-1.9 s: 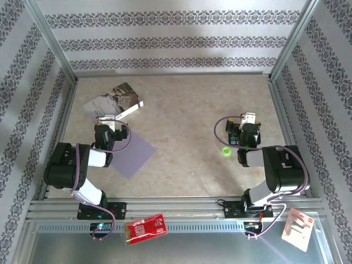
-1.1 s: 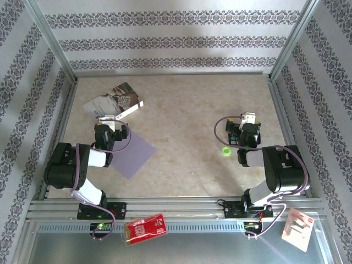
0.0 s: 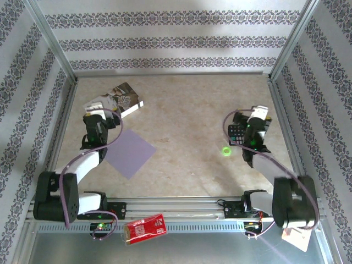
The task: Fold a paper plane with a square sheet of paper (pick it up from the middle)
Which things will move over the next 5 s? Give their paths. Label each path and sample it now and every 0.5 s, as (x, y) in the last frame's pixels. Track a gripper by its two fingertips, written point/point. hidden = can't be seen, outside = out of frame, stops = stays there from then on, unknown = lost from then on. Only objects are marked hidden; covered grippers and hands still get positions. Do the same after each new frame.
purple square paper: (129, 153) (129, 153) (129, 153) (133, 152) (167, 142) stops
robot's left gripper: (94, 113)/(114, 110) (116, 128)/(134, 123) (123, 157)/(139, 156) (132, 153)/(146, 154) (166, 142)/(180, 141) (158, 134)/(175, 141) (160, 137)/(175, 145) (159, 137)/(174, 146) stops
robot's right gripper: (242, 110)/(262, 116) (209, 121)/(228, 124) (198, 135)/(216, 135) (205, 136)/(222, 137) (209, 135)/(226, 139) (210, 137)/(227, 140) stops

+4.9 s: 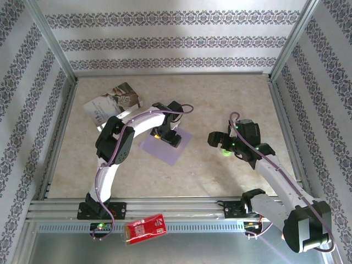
purple square paper: (167, 142) (164, 144) (164, 144) (164, 144) (169, 143) (185, 142) (183, 149) (179, 152) (179, 151) (178, 150) (177, 149)
robot's left gripper: (159, 138)/(173, 146) (157, 140)/(173, 148) (155, 142)/(172, 150) (156, 143)/(171, 150) (161, 145)/(170, 148) (186, 143)/(188, 142) (178, 152)/(182, 151) (173, 155)/(179, 153) (173, 155)/(179, 153) (172, 154)/(178, 152) (169, 153)/(173, 152)
robot's right gripper: (211, 138)/(227, 142) (211, 139)/(227, 143) (211, 140)/(227, 144) (211, 140)/(227, 144) (211, 140)/(227, 144) (213, 132)/(231, 136) (198, 143)/(213, 145) (194, 142)/(209, 144) (193, 143)/(208, 145) (192, 145)/(206, 147) (191, 146)/(205, 148)

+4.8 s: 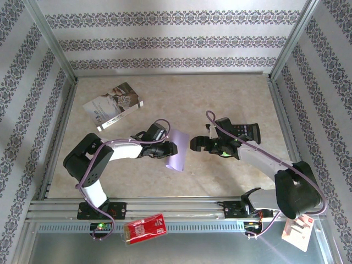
purple square paper: (178, 150) (175, 149) (173, 149) (173, 149) (171, 148) (169, 148) stops
robot's left gripper: (171, 153)/(176, 152) (167, 152)/(170, 151) (166, 152)/(171, 151) (166, 152)/(172, 151) (163, 151)/(171, 150) (161, 151)/(167, 149) (161, 150)/(166, 149) (165, 154)/(169, 154) (165, 155)/(171, 155) (161, 154)/(170, 153) (161, 152)/(169, 152)
robot's right gripper: (192, 146)/(206, 148) (189, 146)/(201, 149) (182, 153)/(185, 154) (183, 161)/(184, 161) (183, 162)/(183, 162) (182, 162)/(182, 162) (186, 154)/(187, 154) (198, 147)/(199, 147) (200, 150)/(200, 150) stops

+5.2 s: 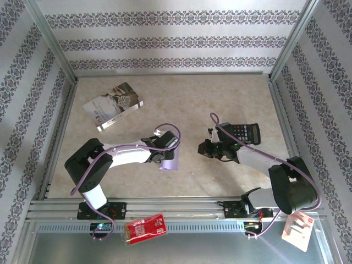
robot's right gripper: (198, 151)/(198, 151) (197, 151)/(198, 151) (197, 151)/(198, 151) (196, 151)/(197, 152) (196, 152)/(197, 152) (196, 152)/(197, 152) (196, 152)/(197, 152) (196, 152)/(197, 152) (196, 152)/(197, 152) (184, 154)/(185, 154) (180, 150)/(180, 150)

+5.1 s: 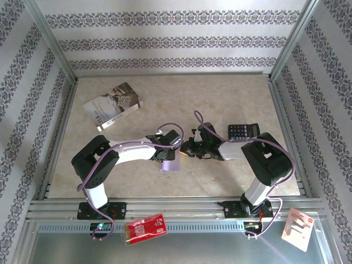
robot's right gripper: (179, 151)/(179, 151) (177, 152)/(177, 152) (178, 152)/(178, 153) (178, 153)/(178, 153) (178, 153)/(178, 153) (182, 149)/(182, 150) (191, 147)/(191, 147) (191, 147)/(191, 147) (190, 147)/(191, 147) (190, 147)/(190, 148) (181, 150)/(181, 150)

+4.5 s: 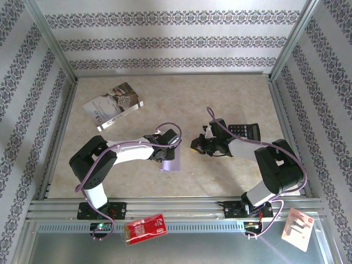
robot's left gripper: (161, 155)/(170, 155) (161, 155)/(170, 155) (161, 155)/(170, 155) (161, 155)/(170, 155) (161, 155)/(170, 155) (161, 155)/(170, 155) (161, 151)/(171, 151) (169, 146)/(174, 145) (165, 151)/(168, 150) (168, 145)/(171, 144) (165, 141)/(168, 140)
robot's right gripper: (190, 147)/(190, 148) (181, 150)/(181, 150) (176, 149)/(176, 149) (177, 152)/(177, 152) stops

